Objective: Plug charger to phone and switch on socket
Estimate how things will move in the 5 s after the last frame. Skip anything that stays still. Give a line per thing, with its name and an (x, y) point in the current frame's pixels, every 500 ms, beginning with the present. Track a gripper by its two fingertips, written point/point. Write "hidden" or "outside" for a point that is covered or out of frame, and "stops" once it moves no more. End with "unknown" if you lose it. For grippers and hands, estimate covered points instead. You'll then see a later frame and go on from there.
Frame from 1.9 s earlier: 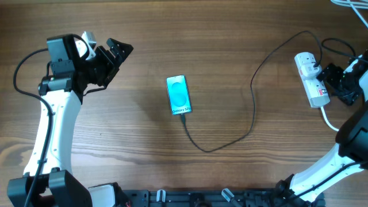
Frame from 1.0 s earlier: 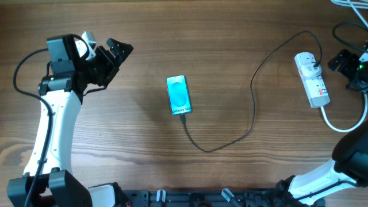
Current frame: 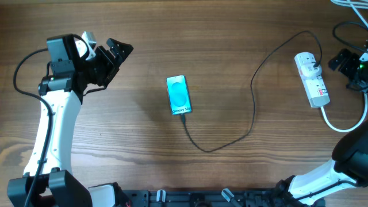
robot's left gripper: (118, 67)/(132, 48) (118, 67)/(132, 48) (118, 68)/(131, 48) (105, 70)/(122, 51) (123, 87)/(143, 74) (130, 102)/(149, 91) (131, 106)/(150, 95) (131, 111)/(149, 100) (128, 120)/(146, 110) (126, 128)/(144, 117) (122, 130)/(140, 119)

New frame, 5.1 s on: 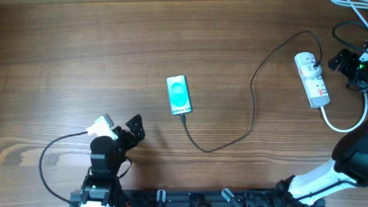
robot's left gripper: (120, 127)/(139, 117) (114, 116)/(135, 110) (108, 111)/(133, 109) stops
robot's right gripper: (330, 62)/(353, 78) (330, 62)/(353, 78) (330, 62)/(353, 78) (330, 62)/(353, 78) (330, 62)/(353, 78) (330, 62)/(353, 78) (331, 61)/(354, 77) (307, 33)/(338, 41) (263, 34)/(294, 34) (264, 33)/(297, 30) (267, 40)/(301, 37)

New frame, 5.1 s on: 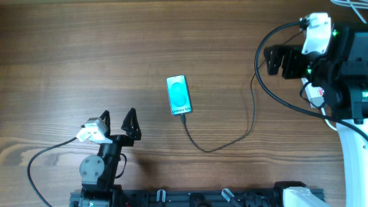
robot's right gripper: (265, 51)/(299, 50) (242, 96)/(270, 91) (239, 111)/(266, 105) (239, 107)/(265, 100) (241, 115)/(267, 106) (246, 113)/(274, 105) (248, 112)/(278, 103) stops

